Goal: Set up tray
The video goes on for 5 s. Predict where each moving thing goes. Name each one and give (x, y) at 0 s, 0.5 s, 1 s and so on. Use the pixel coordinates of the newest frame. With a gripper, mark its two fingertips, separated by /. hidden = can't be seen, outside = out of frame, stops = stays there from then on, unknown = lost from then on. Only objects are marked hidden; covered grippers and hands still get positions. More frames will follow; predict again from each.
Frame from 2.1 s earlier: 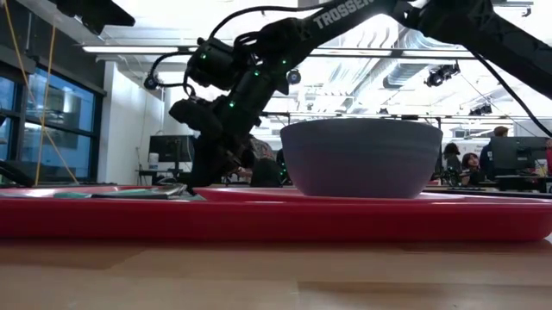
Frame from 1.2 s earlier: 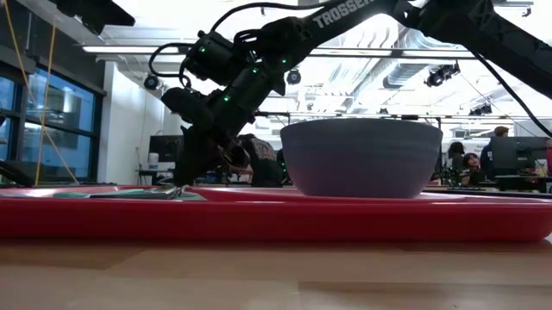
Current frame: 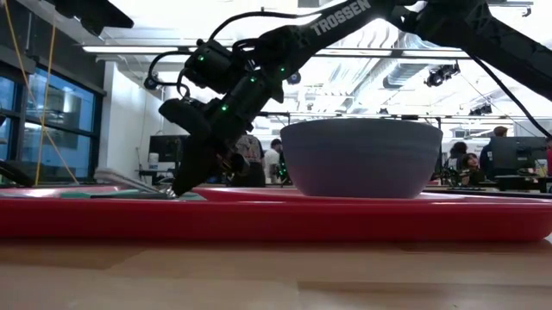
silver fork: (138, 185) (146, 192) stops
robot's right gripper: (172, 192)/(172, 192) (173, 174)/(173, 174) (200, 159)/(200, 159) (182, 155)/(182, 155) (152, 141)/(152, 141) (123, 137)/(123, 137) (123, 200)/(123, 200) (111, 190)/(111, 190) (104, 194)/(104, 194) (103, 198)/(103, 198) (100, 191)/(100, 191)

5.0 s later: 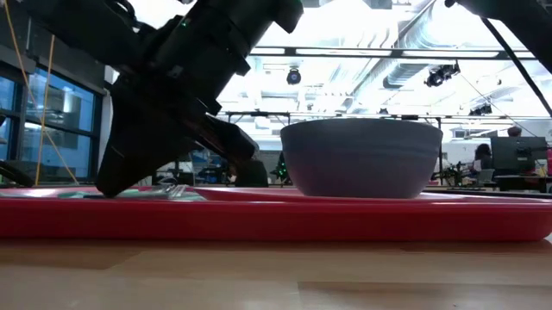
silver fork: (148, 194) (148, 194) (148, 194) (152, 195) (160, 195) stops
silver knife: (128, 195) (126, 195) (126, 195) (128, 195) (141, 195) stops
robot's left gripper: (135, 25)/(134, 23) (135, 25)/(134, 23) (135, 25)/(134, 23) (133, 28)/(132, 27) (133, 28)/(132, 27) (133, 28)/(132, 27) (133, 28)/(132, 27) (130, 31)/(129, 30) (111, 6)/(110, 4) outside outside
robot's right gripper: (102, 193)/(102, 193) (111, 196)/(111, 196) (119, 197)/(119, 197) (105, 214)/(105, 214) (120, 230)/(120, 230) (133, 204)/(133, 204) (150, 141)/(150, 141) (215, 26)/(215, 26) outside outside outside

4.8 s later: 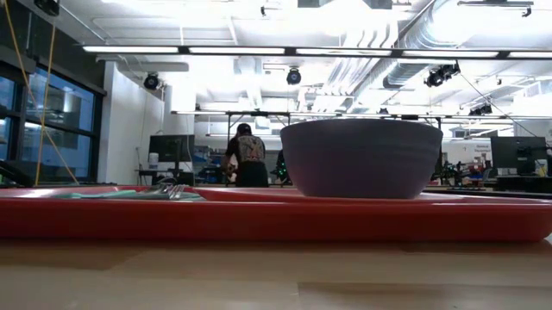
robot's left gripper: outside outside outside (119, 11)/(117, 8) (124, 46)/(122, 44) (139, 44)/(137, 42) (139, 57)/(137, 55) (139, 48)/(138, 46) (138, 77)/(136, 76) (137, 76)/(135, 77) (138, 83)/(136, 85)
robot's right gripper: outside outside outside outside (459, 6)/(459, 6) (458, 10)/(458, 10) (451, 27)/(451, 27) (435, 38)/(435, 38) (431, 70)/(431, 70) (432, 80)/(432, 80) (432, 85)/(432, 85)

